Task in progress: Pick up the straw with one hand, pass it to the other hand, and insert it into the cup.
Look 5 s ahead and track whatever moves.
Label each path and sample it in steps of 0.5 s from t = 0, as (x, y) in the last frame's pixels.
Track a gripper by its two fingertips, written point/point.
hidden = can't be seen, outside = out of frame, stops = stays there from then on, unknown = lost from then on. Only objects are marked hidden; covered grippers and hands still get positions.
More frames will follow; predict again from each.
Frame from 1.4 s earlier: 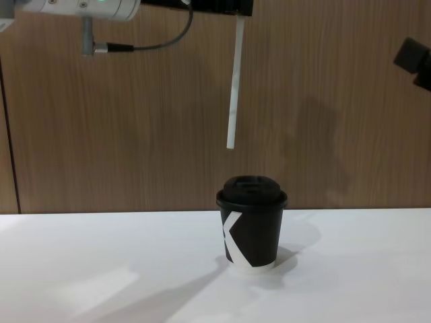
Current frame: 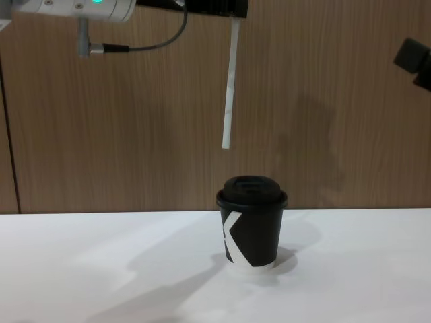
white straw: (231, 78) (231, 78) (231, 78) (231, 78) (231, 78) (253, 101) (309, 159) (365, 216) (402, 252) (411, 256) (419, 260)
left gripper: (246, 9)/(243, 10) (246, 9)/(243, 10) (246, 9)/(243, 10) (246, 9)/(243, 10) (246, 9)/(243, 10) (249, 9)/(243, 9) (256, 10)/(241, 5) (264, 10)/(240, 2) (267, 14)/(237, 3) (266, 20)/(231, 10) (264, 27)/(226, 18)
right gripper: (403, 51)/(430, 44) (403, 51)/(430, 44) (403, 51)/(430, 44) (403, 51)/(430, 44) (403, 51)/(430, 44) (403, 51)/(430, 44) (403, 51)/(430, 44) (403, 51)/(430, 44) (402, 53)/(430, 46) (397, 59)/(430, 53) (393, 65)/(430, 59)

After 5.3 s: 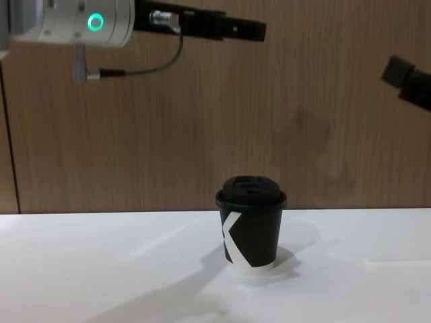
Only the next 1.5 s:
left gripper: (263, 32)/(222, 22) (241, 72)/(203, 69) (219, 113)/(184, 116) (201, 145)/(169, 153)
right gripper: (391, 69)/(430, 63) (383, 99)/(430, 95) (376, 129)/(430, 127) (370, 153)/(430, 152)

